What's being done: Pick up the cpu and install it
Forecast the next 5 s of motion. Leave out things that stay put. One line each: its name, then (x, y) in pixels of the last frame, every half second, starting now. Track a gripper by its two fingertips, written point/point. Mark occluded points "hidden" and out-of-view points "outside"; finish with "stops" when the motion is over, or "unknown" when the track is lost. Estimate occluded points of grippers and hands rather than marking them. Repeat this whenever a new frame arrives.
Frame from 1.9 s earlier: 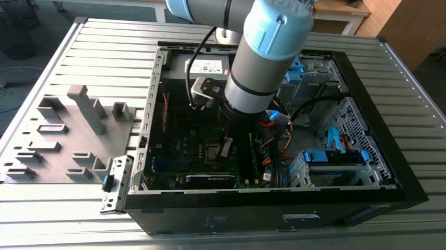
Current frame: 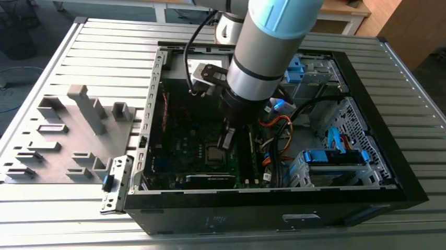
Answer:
gripper: (224, 148)/(224, 148) (224, 146)/(224, 146) (223, 145)/(222, 146) (221, 145)/(221, 145) (221, 144)/(221, 145) (221, 143)/(221, 144) (220, 142)/(220, 143) (220, 142)/(220, 143) (220, 141)/(220, 141) (220, 139)/(220, 139) (220, 137)/(220, 138)

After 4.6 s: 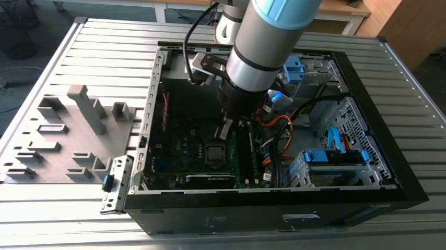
metal CPU socket lever: (225, 140) (226, 140) (226, 141) (226, 141) (226, 141) (226, 142) (226, 143) (226, 144) (226, 147) stops
gripper: (220, 139)/(220, 139) (221, 137)/(221, 138) (224, 138)/(224, 139) (225, 140)/(225, 140) (226, 140)/(226, 141) (226, 141)/(226, 141) (226, 143)/(225, 143) (225, 145)/(225, 145) (225, 149)/(225, 149) (225, 151)/(225, 151) (225, 153)/(225, 153)

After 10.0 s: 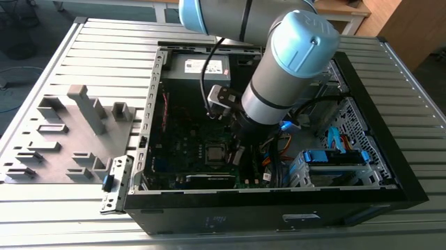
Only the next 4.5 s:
gripper: (229, 160)/(229, 160) (230, 160)/(230, 160) (230, 160)/(230, 160) (229, 160)/(229, 160) (229, 160)/(229, 160) (229, 159)/(229, 159) (230, 157)/(230, 157) (231, 153)/(231, 153) (232, 148)/(232, 148) (232, 146)/(232, 146)

